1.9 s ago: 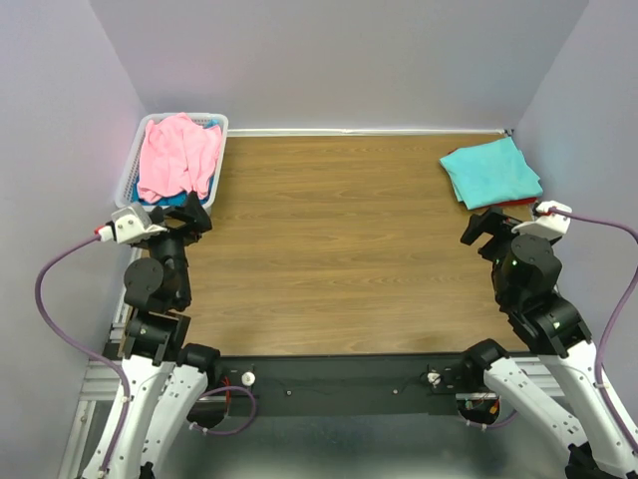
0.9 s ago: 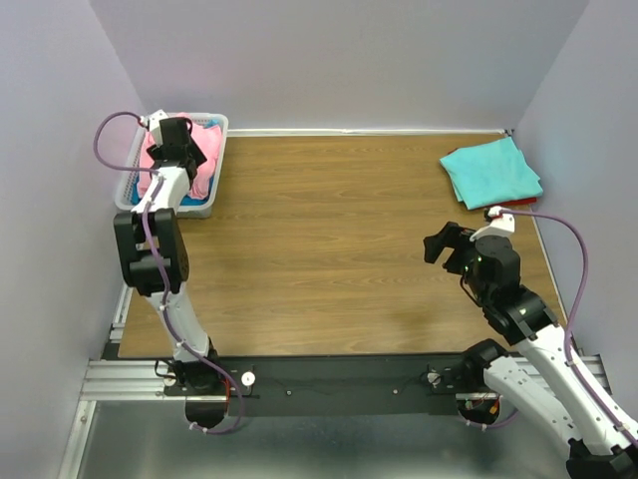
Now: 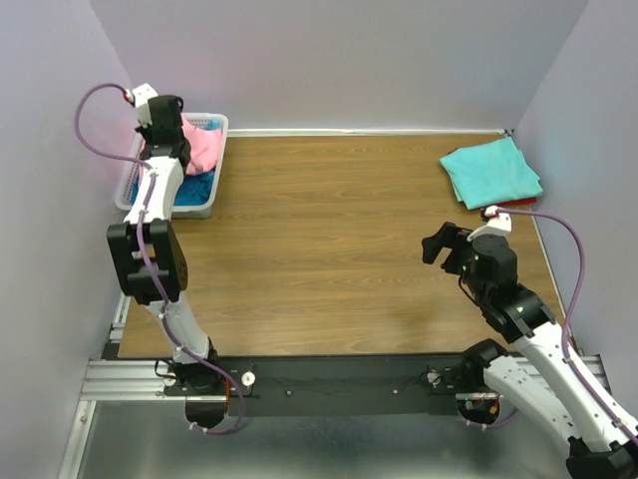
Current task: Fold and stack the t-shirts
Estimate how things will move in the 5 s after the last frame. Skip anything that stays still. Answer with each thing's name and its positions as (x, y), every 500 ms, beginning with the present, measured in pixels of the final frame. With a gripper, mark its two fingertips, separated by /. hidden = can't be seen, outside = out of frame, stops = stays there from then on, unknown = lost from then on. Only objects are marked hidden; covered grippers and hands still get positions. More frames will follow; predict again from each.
pink t-shirt: (181, 147) (236, 124) (361, 126) (369, 209) (371, 227) (371, 227) (371, 227) (370, 225) (372, 222) (375, 212) (376, 210)
robot's left gripper: (158, 144)/(158, 144) (193, 74)/(193, 74) (287, 56)/(308, 63) (250, 167)/(280, 171) (234, 201)/(264, 201) (231, 200)/(260, 200) (230, 200)/(259, 199) (231, 200)/(260, 200) (231, 201)/(260, 200) (233, 202)/(262, 202) (237, 202)/(265, 203)
robot's right gripper: (426, 239)/(457, 246) (425, 239)/(456, 246) (432, 232)/(463, 237) (405, 242)/(435, 239) (377, 267)/(398, 264) (378, 246)/(392, 250) (382, 251)/(394, 259) (379, 249)/(384, 252) (366, 205)/(366, 205) (363, 113)/(380, 119) (373, 211)/(389, 211)

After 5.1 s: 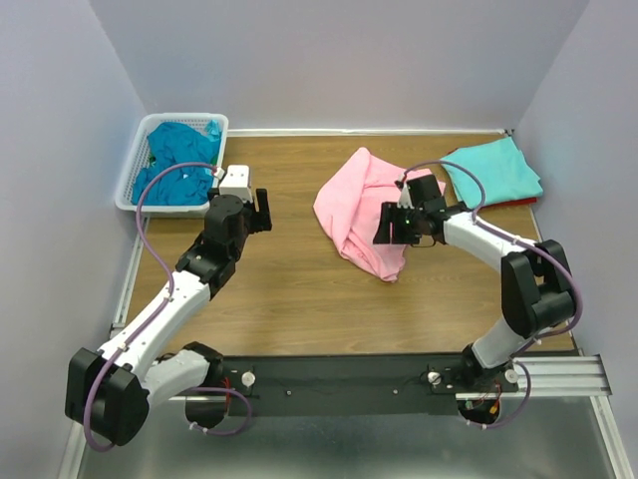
pink t-shirt: (376, 210) (361, 223) (344, 231) (344, 231) (343, 231) (336, 232) (327, 237) (346, 233) (346, 232) (341, 226) (325, 208)
robot's left gripper: (237, 203)/(265, 204) (236, 204)/(264, 204) (237, 205)/(265, 205) (274, 240)/(295, 241) (286, 258)/(304, 260) (267, 251)/(284, 251) (244, 209)/(261, 210) (280, 204)/(300, 207) (296, 267)/(309, 270) (280, 245)/(286, 246) (244, 216)/(252, 216)
robot's right gripper: (375, 241)/(391, 241) (308, 273)/(321, 271) (317, 229)/(332, 228) (398, 223)/(413, 227) (393, 232)/(406, 237) (403, 231)/(403, 231) (445, 208)/(445, 208) (456, 209)/(456, 209) (452, 216)/(452, 216) (453, 219)/(453, 219) (457, 224)/(457, 224)

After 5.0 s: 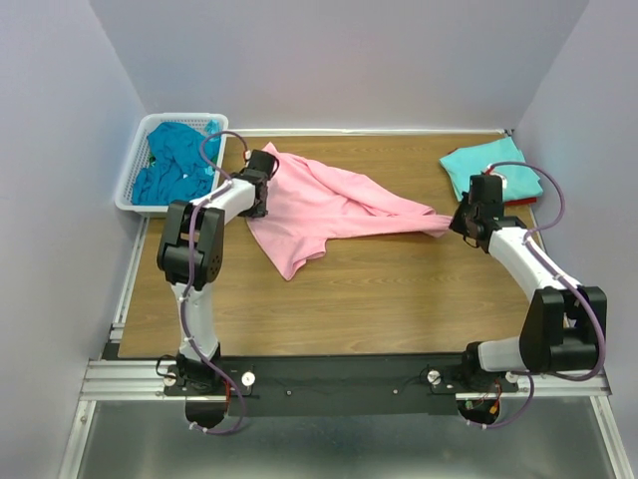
pink t-shirt: (325, 208) (330, 210) (331, 211) (329, 212) (328, 213) (330, 222) (340, 244) (340, 244) (322, 277) stops
robot's left gripper: (244, 215)/(252, 216) (255, 221)/(274, 223) (278, 252)/(291, 255) (279, 271)/(291, 276) (272, 282)/(286, 286) (241, 215)/(268, 214) (214, 218)/(242, 212) (212, 217)/(239, 210) (211, 217)/(238, 210) (241, 221)/(268, 219) (264, 249)/(288, 252)
robot's right gripper: (457, 224)/(457, 224) (448, 226)/(462, 232) (392, 236)/(403, 238) (386, 244)/(397, 246) (383, 246)/(394, 247) (383, 266)/(394, 267) (361, 268)/(373, 266) (296, 273)/(306, 268) (280, 316)/(288, 309) (341, 266)/(349, 260) (368, 277)/(375, 270)

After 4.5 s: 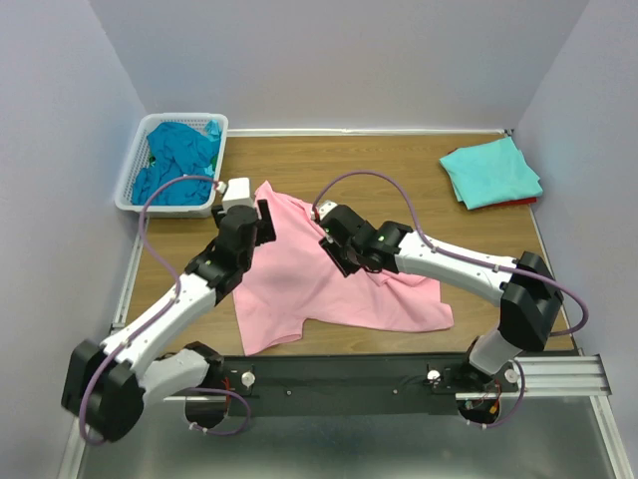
pink t-shirt: (322, 277) (322, 277) (322, 277) (326, 275) (337, 270) (344, 265) (349, 265) stops
robot's left gripper: (241, 221)/(268, 219) (264, 249)/(288, 252) (261, 259)/(285, 263) (261, 259)/(284, 262) (261, 258)/(285, 261) (263, 257)/(286, 260) (264, 256)/(288, 259) (262, 258)/(286, 260) (279, 182)/(305, 181) (291, 179)/(310, 179) (298, 179)/(298, 179)
robot's right gripper: (341, 267)/(349, 260) (368, 277)/(375, 270) (372, 281)/(378, 275) (378, 278)/(378, 278) (404, 236)/(404, 236) (440, 201)/(440, 201) (463, 190)/(463, 190) (454, 192)/(463, 193) (394, 212)/(414, 215) (388, 236)/(406, 240) (388, 237)/(406, 242)

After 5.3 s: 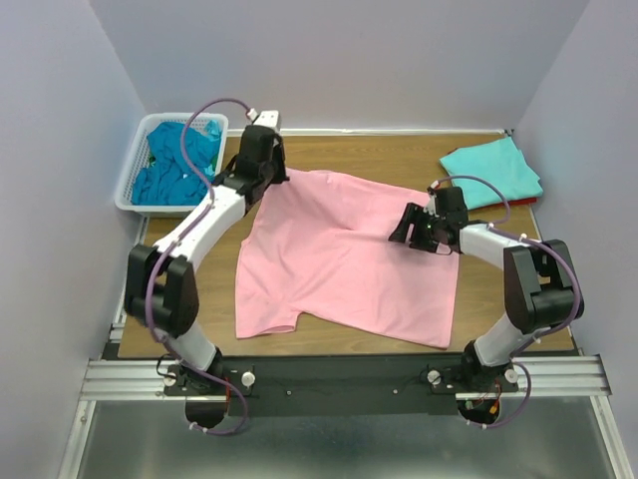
pink t-shirt: (344, 258) (351, 273) (352, 275) (352, 275) (351, 275) (344, 268) (340, 262) (339, 256) (339, 254) (342, 250) (347, 243)
robot's left gripper: (282, 169)/(282, 169) (268, 265)/(280, 263) (270, 209)/(278, 207) (270, 219)/(278, 218) (274, 215)/(274, 215) (270, 179)/(270, 179) (271, 154)/(271, 154) (270, 133)/(282, 135) (263, 164)/(276, 164) (264, 213)/(276, 212) (255, 218)/(266, 217)
robot's right gripper: (391, 239)/(410, 245) (391, 242)/(410, 248) (390, 243)/(409, 249) (389, 244)/(408, 249) (389, 244)/(407, 249) (389, 244)/(407, 249) (389, 243)/(407, 249) (402, 215)/(422, 221) (412, 200)/(430, 207) (422, 192)/(440, 201) (415, 178)/(431, 186)

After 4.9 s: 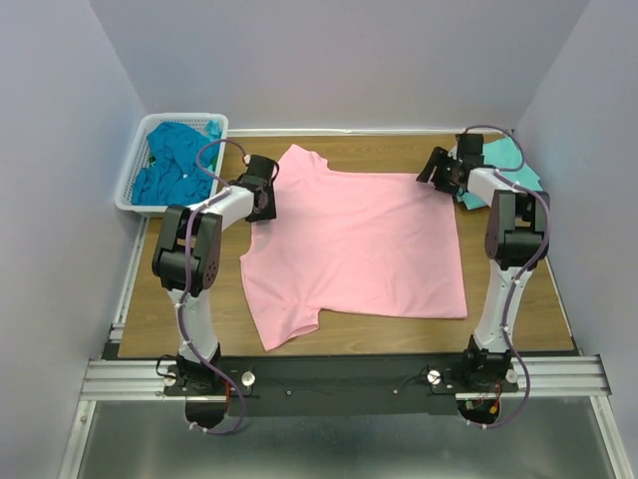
pink t-shirt: (347, 243) (346, 242) (344, 241) (343, 234) (340, 216) (339, 206) stops
robot's left gripper: (257, 219)/(268, 217) (248, 216)/(261, 214) (247, 210)/(261, 207) (259, 250)/(272, 247) (257, 217)/(269, 213) (215, 218)/(241, 209) (226, 258)/(250, 251) (242, 271)/(255, 268) (245, 264)/(255, 261) (247, 265)/(256, 263) (250, 268)/(250, 268)
robot's right gripper: (417, 180)/(434, 188) (409, 171)/(425, 178) (417, 209)/(434, 218) (416, 240)/(433, 250) (413, 201)/(430, 211) (422, 221)/(443, 232) (427, 239)/(452, 250) (427, 243)/(452, 254) (427, 244)/(452, 255) (427, 245)/(452, 255) (432, 246)/(458, 257)

